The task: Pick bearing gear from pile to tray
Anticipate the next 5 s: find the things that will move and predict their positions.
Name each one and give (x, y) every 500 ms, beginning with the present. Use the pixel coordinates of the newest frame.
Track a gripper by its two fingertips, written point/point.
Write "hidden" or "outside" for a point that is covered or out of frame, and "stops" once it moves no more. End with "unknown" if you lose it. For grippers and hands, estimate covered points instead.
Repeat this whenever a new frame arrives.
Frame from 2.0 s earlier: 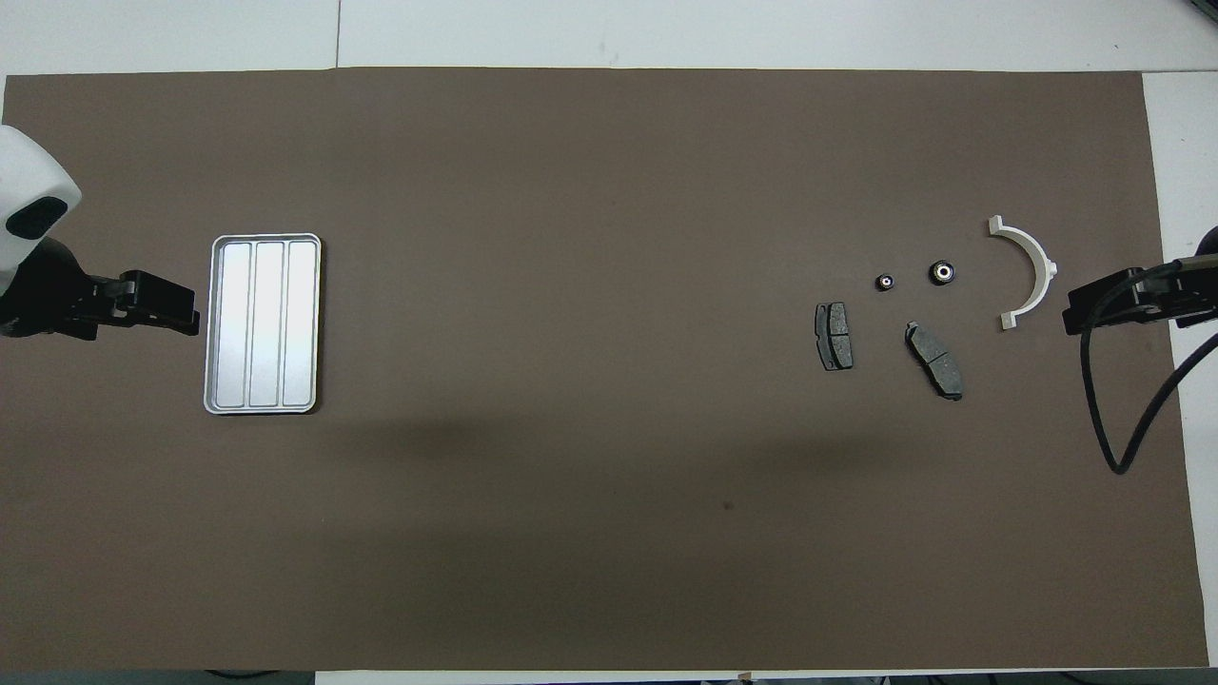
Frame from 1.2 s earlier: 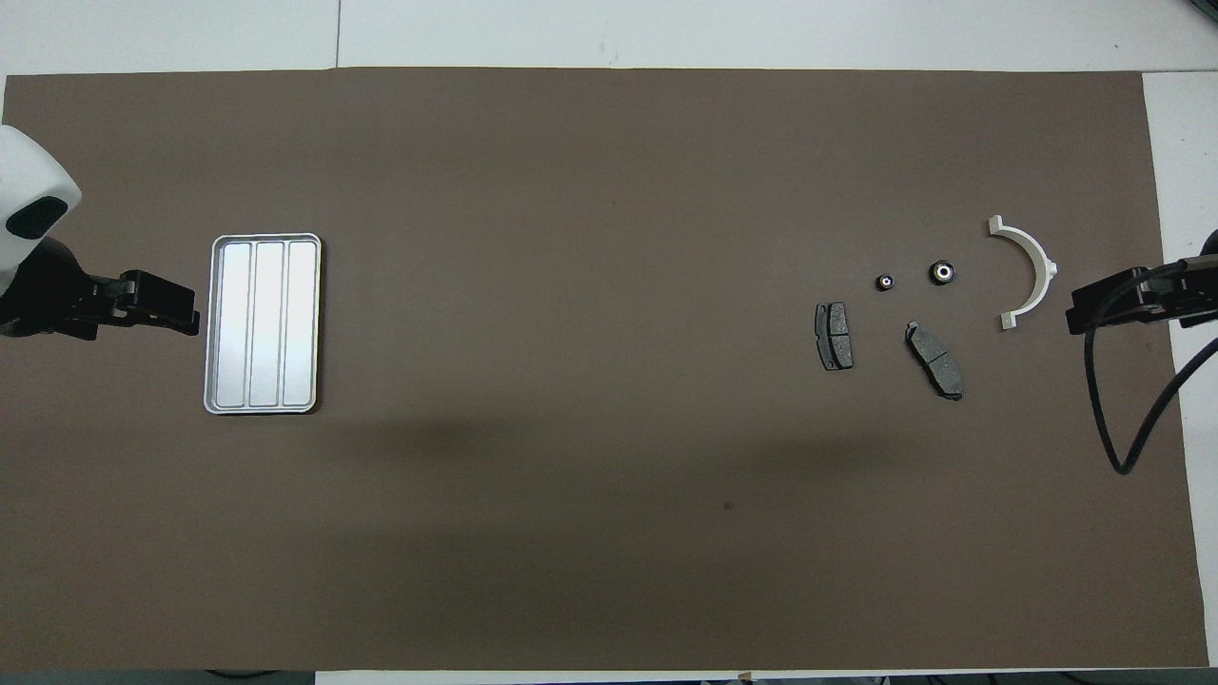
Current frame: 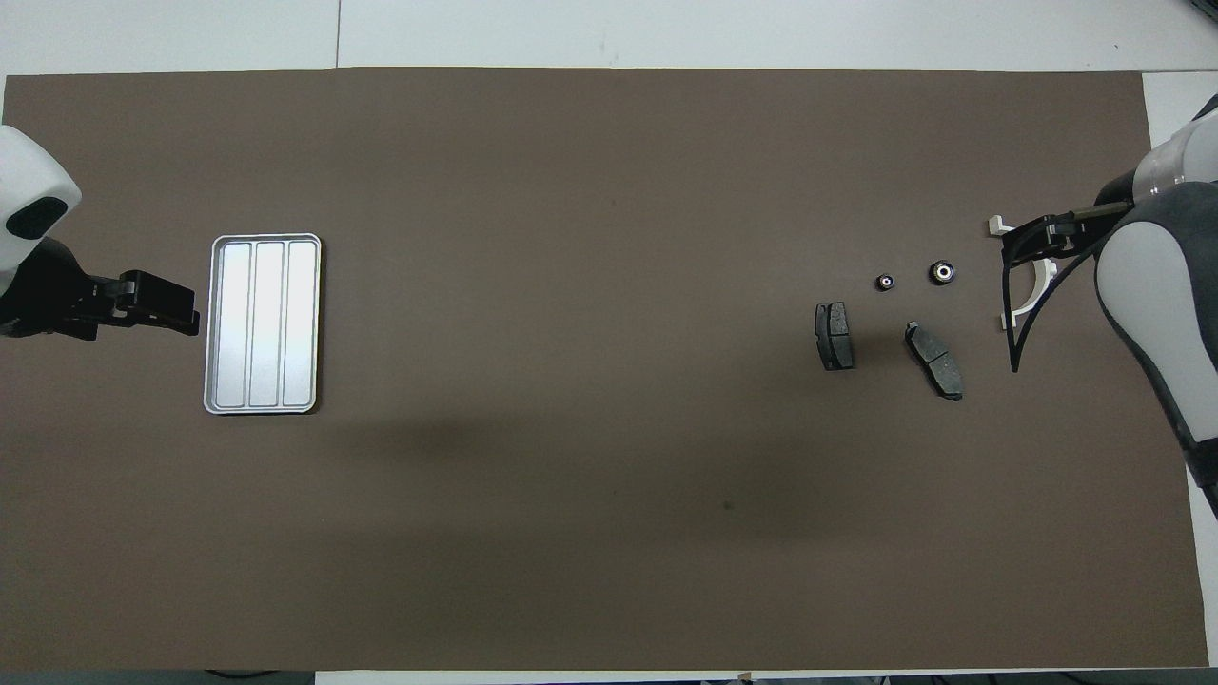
robot's right gripper: (1095, 249)/(1010, 257) (1049, 239)/(974, 247) (1009, 236)/(940, 244) (991, 236)/(925, 244) (986, 241)/(921, 249) (979, 257)/(914, 266) (965, 269)/(920, 274) (964, 265)/(940, 268) (922, 209)/(894, 211) (728, 285)/(699, 279) (663, 348)/(636, 340)

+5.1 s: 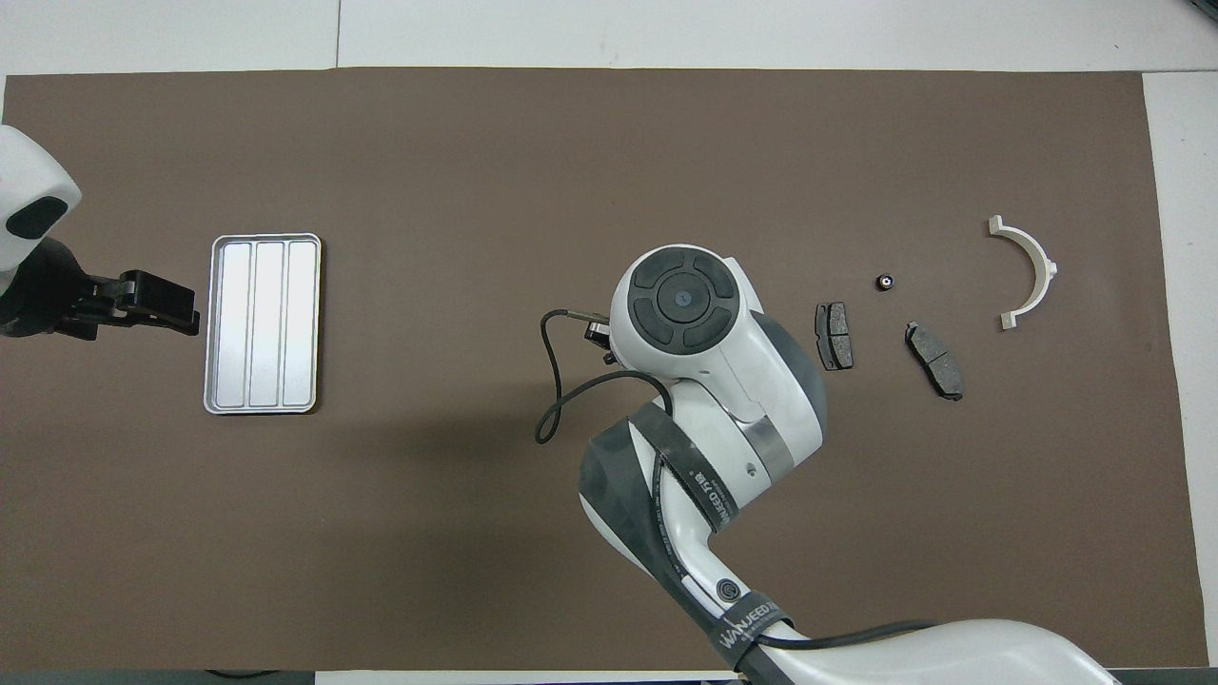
robot's left gripper: (188, 322)/(90, 328) (188, 322)/(90, 328) (188, 322)/(90, 328) (186, 322)/(89, 328) (184, 321)/(87, 328) (184, 310)/(87, 323) (320, 312)/(226, 330) (549, 312)/(471, 344) (662, 330)/(599, 359) (669, 354)/(606, 380) (678, 371)/(617, 396)
robot's right gripper: (660, 357)/(634, 348) (658, 381)/(634, 373) (665, 393)/(641, 385) (662, 391)/(638, 384) (659, 390)/(632, 381) (724, 341)/(654, 322) (907, 234)/(828, 234) (991, 214)/(916, 228) (963, 232)/(893, 245) (942, 233)/(875, 247) (922, 239)/(858, 254)

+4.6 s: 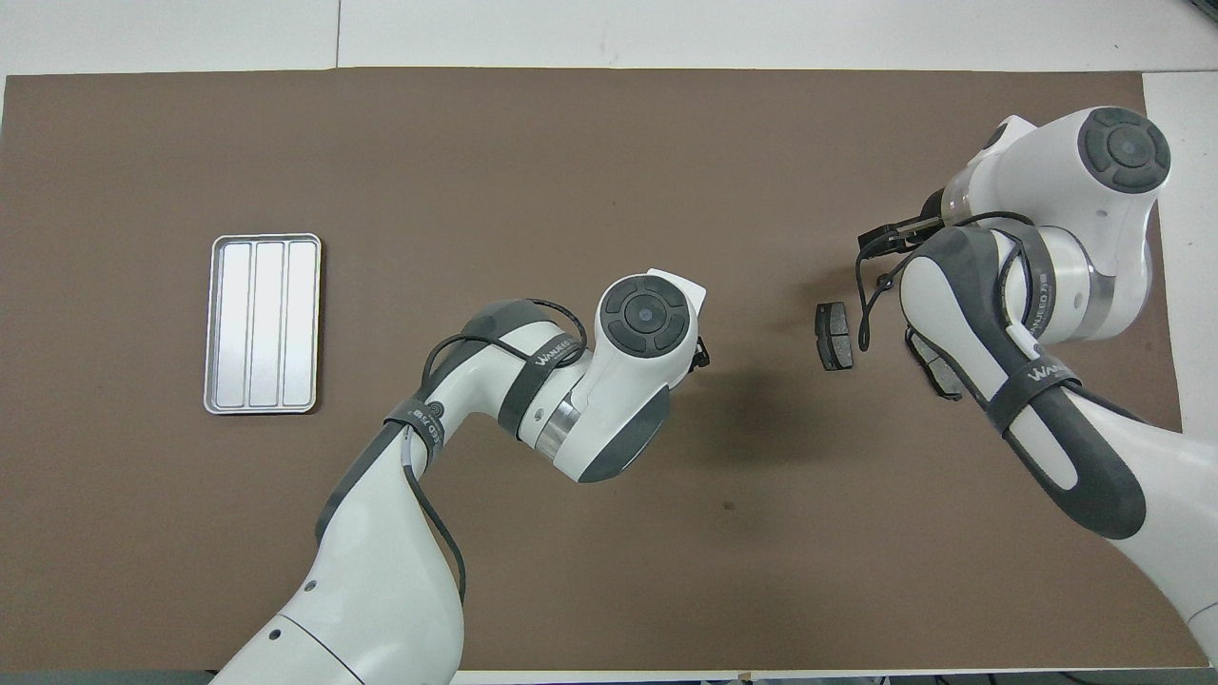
large black bearing gear: hidden hidden hidden hidden hidden hidden (351, 334) (268, 329) (264, 341) (270, 352) (272, 356)
robot's left gripper: (677, 367)/(615, 393) (676, 369)/(616, 394) (674, 368)/(614, 394) (664, 373)/(628, 389) (650, 380)/(628, 390) (564, 343)/(541, 355) (358, 333)/(330, 340) (280, 323)/(253, 325) (274, 335)/(249, 337) (278, 346)/(253, 348) (284, 351)/(256, 353)
robot's right gripper: (934, 235)/(869, 248) (920, 243)/(857, 257) (913, 266)/(852, 279) (909, 276)/(856, 287) (896, 278)/(878, 282) (917, 245)/(900, 249) (805, 256)/(786, 256) (662, 352)/(643, 348) (629, 392)/(612, 388) stops

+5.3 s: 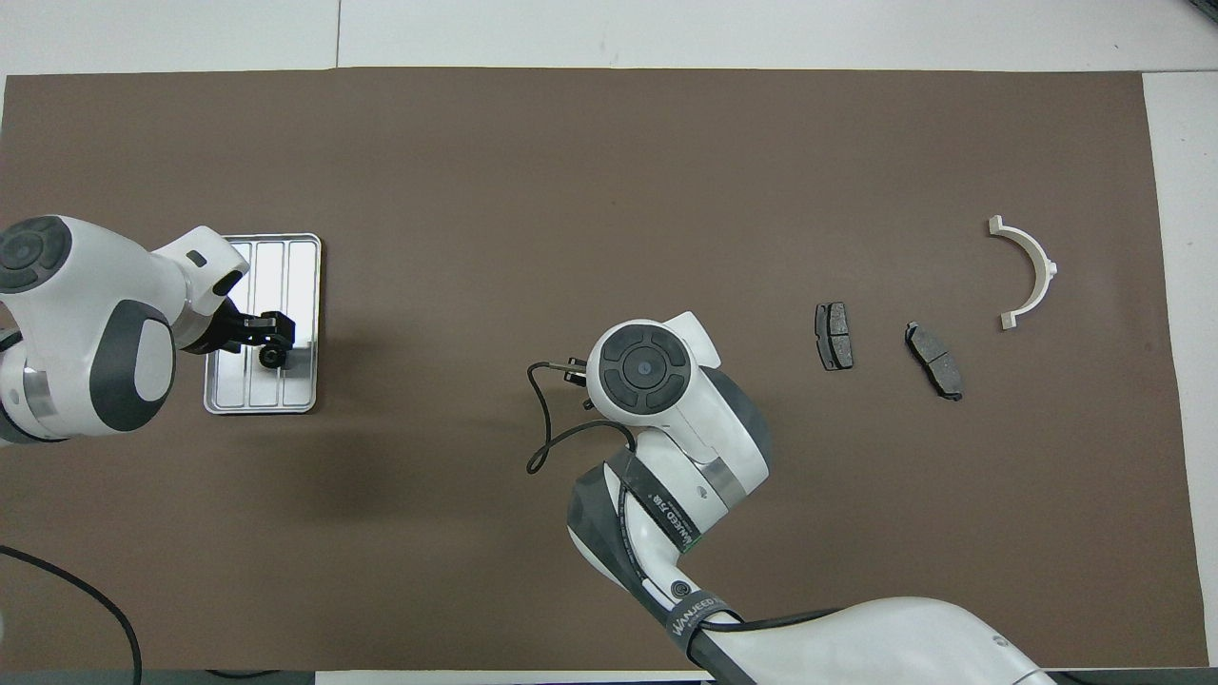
small black bearing gear: hidden (622, 398) (622, 398) (622, 398) hidden hidden hidden hidden hidden hidden (290, 286)
robot's left gripper: (286, 341)/(237, 345) (309, 297)/(243, 306) (473, 302)/(405, 330) (635, 357)/(574, 392) (655, 368)/(597, 402) (652, 380)/(595, 412) (646, 384)/(600, 410) (633, 390)/(618, 399) (594, 382)/(579, 390) (429, 314)/(412, 321) (294, 281)/(276, 285)
robot's right gripper: (640, 392)/(606, 383) (740, 320)/(673, 304) (953, 242)/(872, 250) (1099, 286)/(999, 302) (1133, 326)/(1030, 338) (1131, 345)/(1031, 358) stops

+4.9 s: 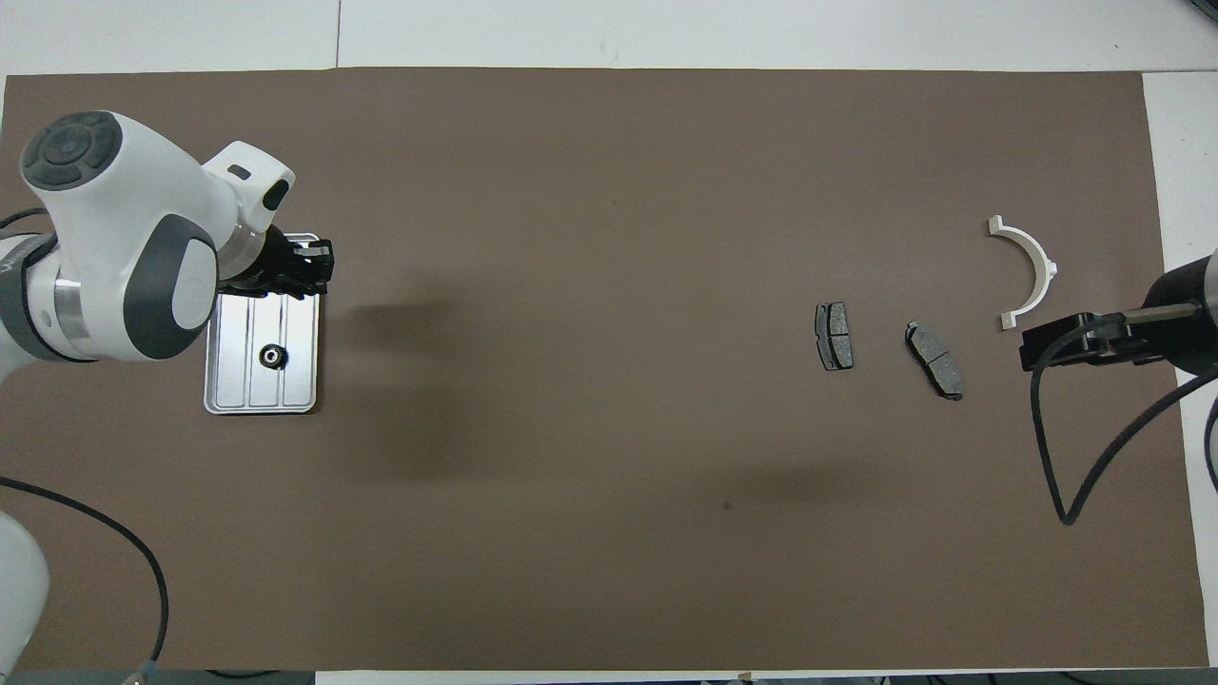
small black bearing gear: (303, 289) (256, 276) (251, 285) (255, 293) stops
robot's left gripper: (320, 284)/(302, 289) (265, 270)/(247, 274) (259, 281)/(241, 285) (264, 291)/(247, 295) (261, 293)/(244, 297) (269, 285)/(234, 294) (232, 281)/(183, 293) (216, 312)/(128, 333) (197, 340)/(100, 361) (212, 339)/(115, 357) (225, 323)/(131, 342)

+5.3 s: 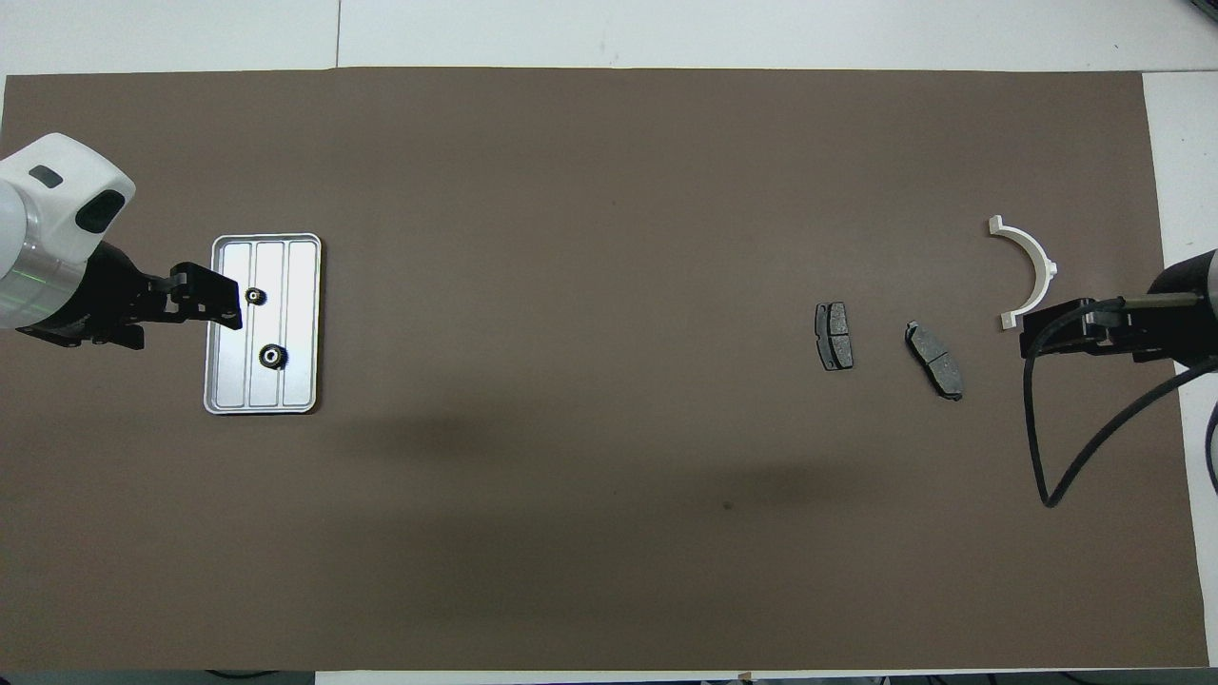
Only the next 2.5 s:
robot's left gripper: (231, 317)/(138, 337) (236, 313)/(145, 334) (232, 307)/(141, 327) (223, 302)/(130, 323) (214, 295)/(121, 316) (210, 293)/(116, 314)

